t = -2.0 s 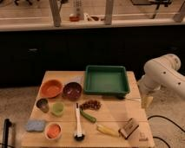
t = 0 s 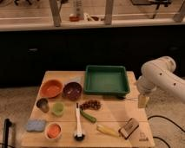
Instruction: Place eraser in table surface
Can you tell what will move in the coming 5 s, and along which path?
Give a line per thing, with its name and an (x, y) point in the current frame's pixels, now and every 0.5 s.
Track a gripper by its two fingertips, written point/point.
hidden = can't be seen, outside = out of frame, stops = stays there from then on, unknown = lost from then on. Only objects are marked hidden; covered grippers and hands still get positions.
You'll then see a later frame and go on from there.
robot's right gripper: (140, 107)/(135, 87) (138, 107)/(133, 87) (137, 106)/(131, 86) (135, 107)/(128, 88) (134, 111)/(127, 92) (134, 118)/(126, 98) (135, 123)/(127, 104) (138, 130)/(129, 109) (137, 134)/(128, 113) (135, 134)/(127, 118) (132, 129)/(130, 124)

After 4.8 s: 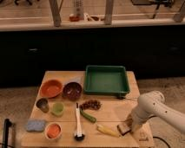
whiteboard eraser: (128, 126) (128, 125) (129, 124) (129, 123) (130, 122) (130, 121) (131, 117) (130, 111) (128, 107) (126, 106) (124, 107)
robot's right gripper: (133, 132)/(129, 122) (133, 126)/(132, 124) (133, 124)/(133, 123) (134, 125)/(133, 121) (135, 126)/(132, 120) (134, 122)/(133, 121) (135, 116)/(135, 115) (135, 111)/(134, 109) (132, 105)/(131, 104) (129, 103)/(128, 102) (126, 104)/(125, 103)

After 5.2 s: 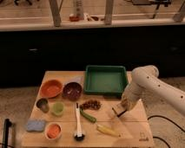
whiteboard eraser: (123, 108) (122, 110) (121, 112) (120, 113) stops
robot's right gripper: (126, 106)/(125, 105) (125, 109)/(124, 108) (124, 112)/(123, 111) (123, 113)/(122, 112) (126, 118)/(119, 108) (128, 121)/(117, 104) (127, 120)/(116, 104) (128, 119)/(116, 103) (129, 119)/(117, 103) stops

